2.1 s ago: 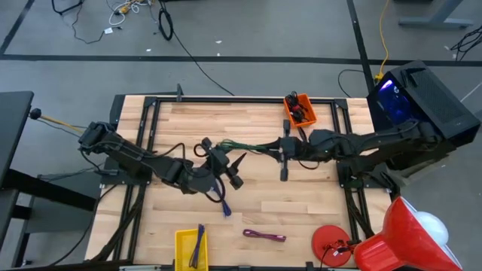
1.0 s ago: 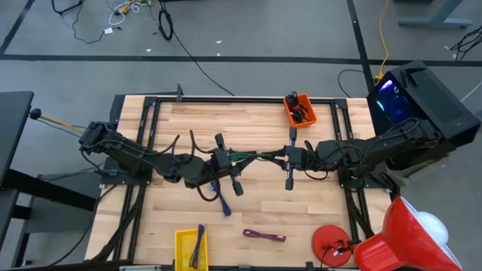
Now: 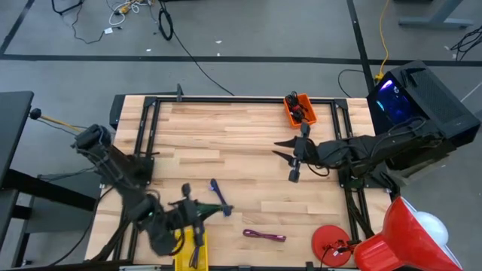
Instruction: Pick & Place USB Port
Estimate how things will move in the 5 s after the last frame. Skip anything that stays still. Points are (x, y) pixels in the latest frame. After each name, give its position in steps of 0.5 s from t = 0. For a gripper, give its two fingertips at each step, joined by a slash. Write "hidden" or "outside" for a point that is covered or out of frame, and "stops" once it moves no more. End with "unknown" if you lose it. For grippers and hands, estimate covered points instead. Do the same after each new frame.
green cable bundle: (211, 209) (190, 235) (186, 244) (187, 247) (190, 246) stops
robot's left gripper: (220, 206)/(221, 207) (196, 235)/(197, 236) (188, 247)/(189, 248) (187, 251)/(190, 254) (189, 242)/(193, 247) (192, 215)/(195, 221) (196, 197)/(199, 204) stops
robot's right gripper: (273, 151)/(275, 144) (274, 148)/(276, 142) (275, 146)/(277, 140) (273, 145)/(276, 139) (270, 152)/(272, 146) (269, 184)/(269, 178) (278, 217)/(278, 211) (275, 235)/(275, 229) (277, 240)/(277, 234) (279, 241)/(278, 235) (276, 242)/(276, 241)

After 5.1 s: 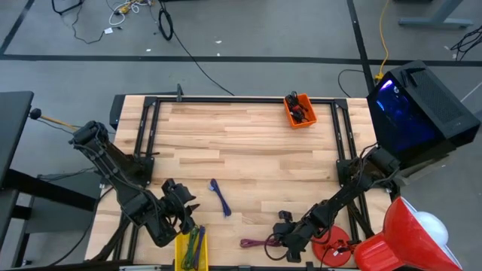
maroon cable bundle: (261, 243) (259, 224) (260, 199) (264, 175) (258, 173) (249, 172) (244, 174) (239, 175) (216, 195) (192, 222) (188, 234)
robot's left gripper: (197, 198)/(200, 204) (197, 197)/(200, 203) (203, 189)/(207, 195) (226, 165)/(231, 172) (250, 168)/(252, 177) (253, 171)/(254, 181) (254, 169)/(254, 174) (252, 171)/(252, 172) (232, 195)/(232, 196) (204, 229)/(204, 230) (196, 244)/(196, 245)
robot's right gripper: (276, 242)/(275, 241) (272, 227)/(272, 226) (278, 196)/(278, 196) (280, 178)/(280, 177) (272, 177)/(272, 177) (265, 175)/(265, 175) (258, 176)/(258, 176) (258, 177)/(258, 174) (263, 164)/(264, 158) (265, 157)/(266, 152) (265, 157)/(266, 151)

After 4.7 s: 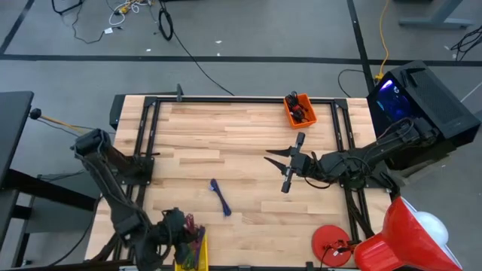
maroon cable bundle: (188, 231) (189, 236) (190, 241) (191, 246) stops
robot's left gripper: (199, 234)/(199, 235) (195, 249)/(196, 250) (190, 252)/(191, 253) (190, 243)/(196, 248) (184, 224)/(190, 229) (191, 199)/(193, 208) (203, 179)/(200, 188) (216, 180)/(212, 188) (224, 190)/(218, 196) (223, 194)/(218, 200) (221, 197)/(219, 199)

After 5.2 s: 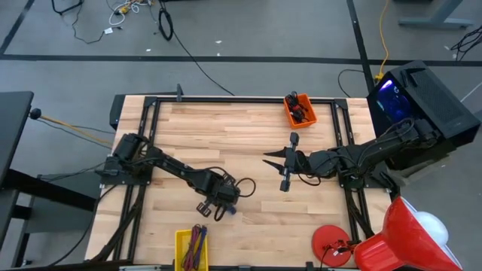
blue cable bundle: (222, 197) (222, 177) (202, 184) (188, 206) (190, 232) (191, 240) (191, 245) (195, 248) (199, 252) stops
robot's left gripper: (222, 198)/(221, 198) (220, 175)/(220, 176) (200, 181)/(200, 182) (188, 207)/(188, 208) (191, 233)/(191, 234) (191, 242)/(191, 242) (193, 250)/(193, 250) (191, 248)/(194, 251) (195, 237)/(197, 241) (186, 197)/(189, 202) (177, 162)/(180, 166)
robot's right gripper: (263, 160)/(264, 155) (264, 160)/(265, 155) (264, 160)/(265, 155) (264, 161)/(265, 155) (264, 156)/(265, 151) (264, 157)/(265, 151) (264, 157)/(265, 152) (263, 155)/(264, 150) (262, 154)/(263, 149) (263, 145)/(264, 140) (276, 139)/(278, 134)

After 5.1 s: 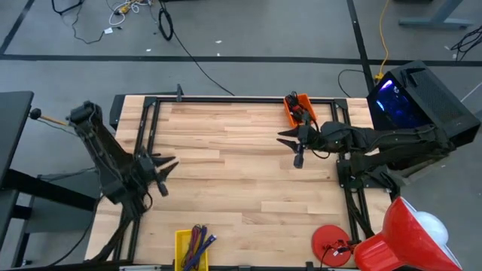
robot's left gripper: (176, 158)/(179, 162) (171, 142)/(173, 146) (164, 126)/(167, 129) (156, 118)/(160, 119) (163, 125)/(167, 127) (166, 129)/(170, 131) (168, 145)/(172, 147) (168, 151)/(171, 153) (169, 152)/(173, 153) (169, 146)/(171, 146) (162, 137)/(165, 136)
robot's right gripper: (277, 139)/(278, 134) (276, 131)/(276, 127) (274, 120)/(275, 117) (268, 126)/(268, 123) (263, 137)/(264, 134) (264, 145)/(265, 142) (264, 145)/(265, 142) (265, 139)/(267, 136) (284, 118)/(284, 115) (318, 111)/(318, 107) (323, 130)/(322, 125)

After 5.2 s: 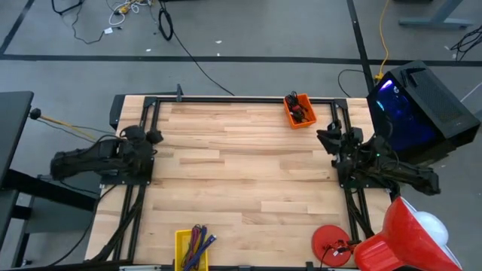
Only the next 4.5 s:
robot's left gripper: (158, 133)/(161, 132) (155, 130)/(158, 129) (155, 130)/(158, 129) (178, 133)/(179, 135) (181, 165)/(180, 169) (187, 172)/(185, 177) (185, 176)/(183, 180) stops
robot's right gripper: (318, 135)/(318, 131) (313, 137)/(313, 133) (314, 131)/(315, 127) (303, 142)/(304, 139) (301, 147)/(301, 143) stops

